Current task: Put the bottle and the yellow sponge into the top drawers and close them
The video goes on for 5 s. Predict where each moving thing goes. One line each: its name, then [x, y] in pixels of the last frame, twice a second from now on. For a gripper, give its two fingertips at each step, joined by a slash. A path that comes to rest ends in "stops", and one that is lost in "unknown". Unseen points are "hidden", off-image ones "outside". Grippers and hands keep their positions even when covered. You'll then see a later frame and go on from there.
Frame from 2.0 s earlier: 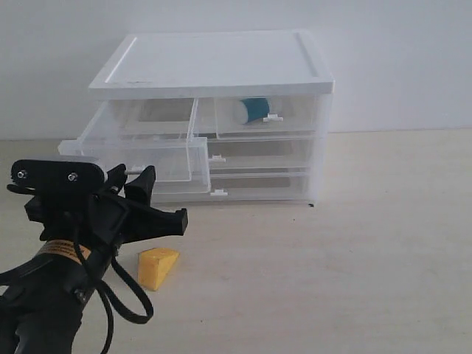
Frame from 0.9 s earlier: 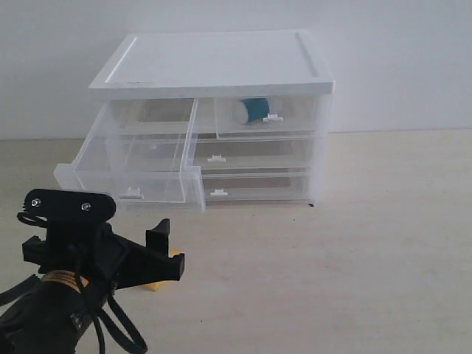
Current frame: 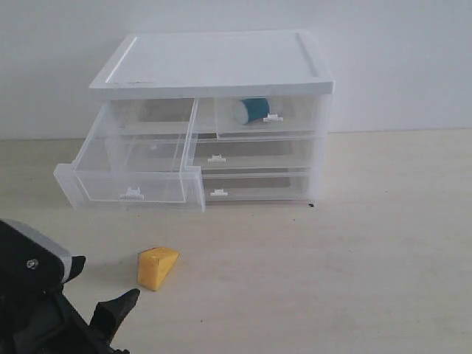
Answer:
yellow wedge sponge: [156, 267] [156, 267] [156, 267] [156, 267] [156, 267] [157, 266] [160, 265] [159, 276] [149, 302] [154, 221] [129, 125]
robot's left gripper: [85, 264]/[134, 296] [109, 270]/[169, 302] [129, 260]/[185, 288] [122, 253]/[176, 278] [130, 255]/[183, 280] [133, 257]/[178, 277] [144, 263]/[166, 274] [143, 272]/[165, 284] [127, 298]/[148, 315] [132, 237]/[156, 260] [104, 104]/[133, 117]

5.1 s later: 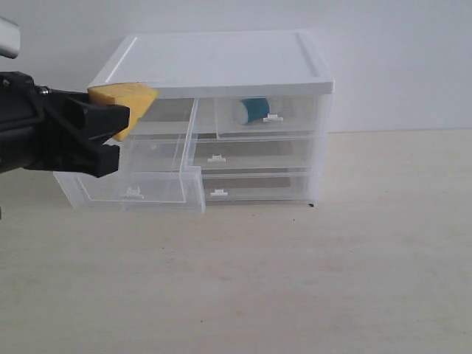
yellow wedge sponge: [122, 107] [130, 130] [137, 152] [144, 175] [144, 175] [146, 172] [150, 161] [157, 137] [162, 122] [161, 116] [161, 116]
small clear plastic drawer: [139, 152] [139, 152] [139, 153] [139, 153] [139, 153] [141, 151] [145, 141] [154, 122] [160, 108] [161, 103] [161, 103]
robot's left gripper: [97, 102]/[125, 114] [120, 134]/[144, 145] [117, 135]/[155, 151] [109, 110]/[115, 113] [117, 219]/[120, 221] [135, 196]/[137, 197] [138, 171]/[141, 172] [152, 145]/[155, 145] [158, 119]/[161, 120] [144, 98]/[147, 99] [147, 130]/[150, 131]

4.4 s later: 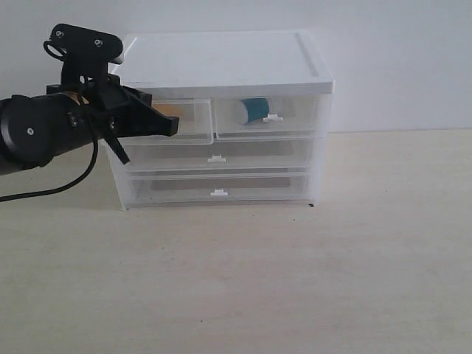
robot's left gripper: [146, 99]/[149, 100] [151, 129]/[153, 130] [111, 183]/[113, 185] [39, 215]/[42, 217] [1, 196]/[5, 197] outside outside outside outside stops

